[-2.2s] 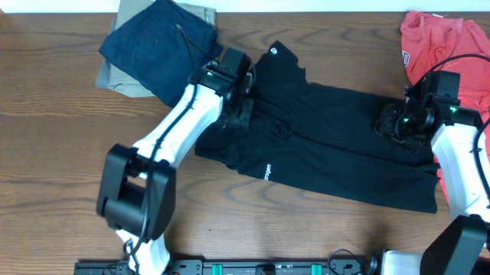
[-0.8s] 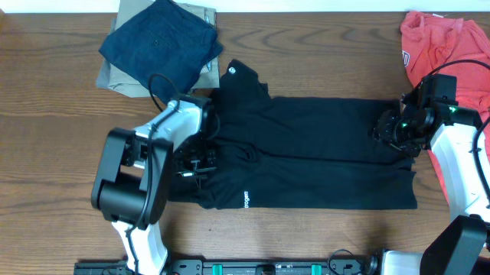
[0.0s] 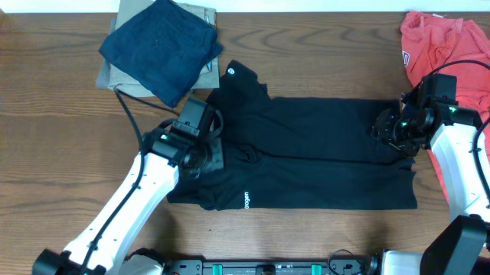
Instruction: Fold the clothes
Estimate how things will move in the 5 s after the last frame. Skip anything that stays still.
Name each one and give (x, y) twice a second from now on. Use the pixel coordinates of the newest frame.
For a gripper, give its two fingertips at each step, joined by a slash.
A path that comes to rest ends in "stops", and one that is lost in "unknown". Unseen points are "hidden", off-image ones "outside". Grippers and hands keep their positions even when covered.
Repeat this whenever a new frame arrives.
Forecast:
black t-shirt: (291, 154) (291, 154) (291, 154) (292, 166) (292, 173) (292, 173) (292, 173) (295, 177) (299, 183) stops
robot's left gripper: (221, 155)/(222, 155) (217, 162)/(218, 162) (212, 179)/(213, 179) (223, 209)/(224, 209) (218, 221)/(218, 221) (197, 213)/(233, 205) (198, 210)/(234, 203) (198, 210)/(234, 203) (201, 204)/(236, 197) (209, 144)/(245, 140) (204, 108)/(238, 106)
robot's right gripper: (368, 131)/(385, 141) (367, 133)/(383, 143) (367, 136)/(383, 146) (365, 144)/(381, 155) (379, 155)/(395, 168) (403, 174)/(403, 174) (394, 188)/(394, 188) (397, 210)/(397, 210) (416, 224)/(416, 224) (417, 162)/(440, 196) (399, 104)/(428, 126)

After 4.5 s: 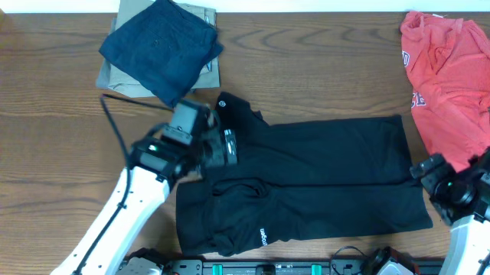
black t-shirt: (299, 183) (299, 183) (299, 183) (299, 183) (299, 183) (299, 183) (299, 183) (299, 184) (300, 188) (300, 192) (301, 198)
robot's left gripper: (209, 144)/(245, 140) (204, 108)/(238, 106) (205, 101)/(237, 100) (212, 105)/(236, 106) (232, 106)/(242, 107) (236, 107)/(239, 107) (237, 107)/(239, 107) (237, 107)/(239, 107) (233, 116)/(234, 116) (220, 132)/(221, 132) (205, 163)/(206, 163)
robot's right gripper: (417, 162)/(440, 196) (399, 104)/(428, 126) (391, 96)/(422, 115) (394, 99)/(426, 115) (396, 97)/(427, 111) (388, 109)/(415, 120) (380, 115)/(405, 126) (390, 123)/(390, 123) (397, 127)/(397, 127) (409, 127)/(409, 127) (423, 144)/(423, 144)

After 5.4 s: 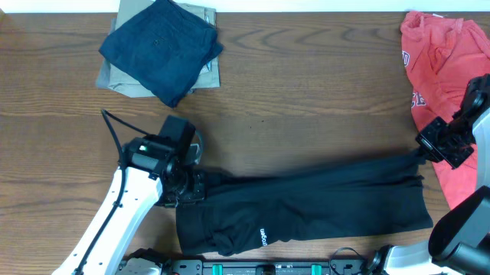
robot's left gripper: (205, 192)/(206, 192) (203, 206)/(204, 206) (204, 225)/(207, 225) (203, 225)/(212, 224) (205, 192)/(236, 189) (221, 196)/(250, 200) (222, 196)/(250, 201) (231, 204)/(253, 209) (230, 218)/(241, 220) (239, 225)/(241, 225) (230, 240)/(238, 242)
robot's right gripper: (423, 155)/(423, 155) (422, 184)/(422, 184) (433, 188)/(433, 188) (430, 185)/(435, 193) (414, 167)/(435, 197) (409, 165)/(430, 192) (408, 163)/(429, 189) stops

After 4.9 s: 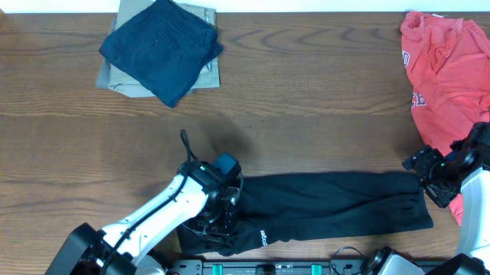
black t-shirt: (300, 210) (300, 210) (300, 210) (300, 210) (296, 206) (274, 185) (232, 180) stops
robot's left gripper: (232, 239)/(234, 239) (238, 237)/(239, 237) (253, 214)/(257, 215) (247, 224)/(251, 224) (233, 214)/(238, 214) (212, 180)/(216, 178) (157, 174)/(170, 165) (136, 166)/(165, 149) (136, 155)/(169, 138) (149, 161)/(180, 143) (149, 162)/(181, 144)
robot's right gripper: (405, 164)/(427, 189) (405, 164)/(426, 189) (399, 162)/(418, 182) (386, 162)/(401, 177) (379, 165)/(395, 179) (379, 164)/(395, 179) (370, 160)/(399, 185) (362, 166)/(391, 187) (349, 180)/(373, 200) (333, 187)/(358, 203) (322, 187)/(349, 202)

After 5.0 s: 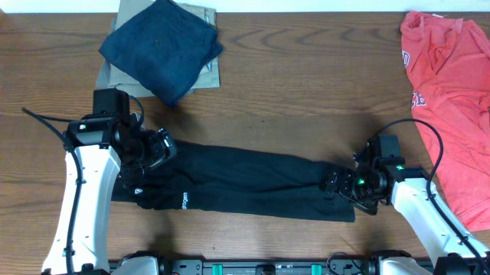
black t-shirt: (229, 180) (229, 180) (229, 180) (235, 179) (250, 178) (265, 176) (244, 176) (234, 176) stops
robot's right gripper: (322, 187)/(350, 202) (336, 178)/(367, 192) (331, 183)/(360, 196) (328, 187)/(338, 191) (358, 191)/(358, 191) (366, 162)/(366, 162) (318, 156)/(319, 156) (292, 157)/(295, 157) (266, 161)/(292, 164) (288, 157)/(317, 161) (298, 163)/(311, 162)

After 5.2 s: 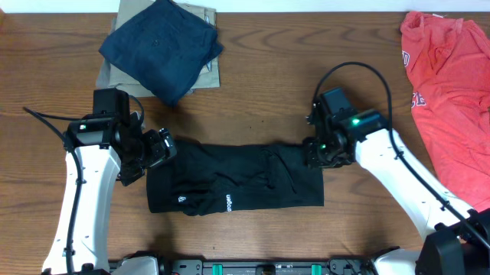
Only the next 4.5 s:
robot's right gripper: (306, 162)/(316, 162) (324, 156)/(324, 156) (311, 169)/(311, 169) (298, 170)/(299, 170) (294, 172)/(295, 172) (290, 175)/(290, 175) (275, 185)/(275, 185) (261, 184)/(261, 184) (283, 152)/(288, 153) (258, 164)/(263, 164)

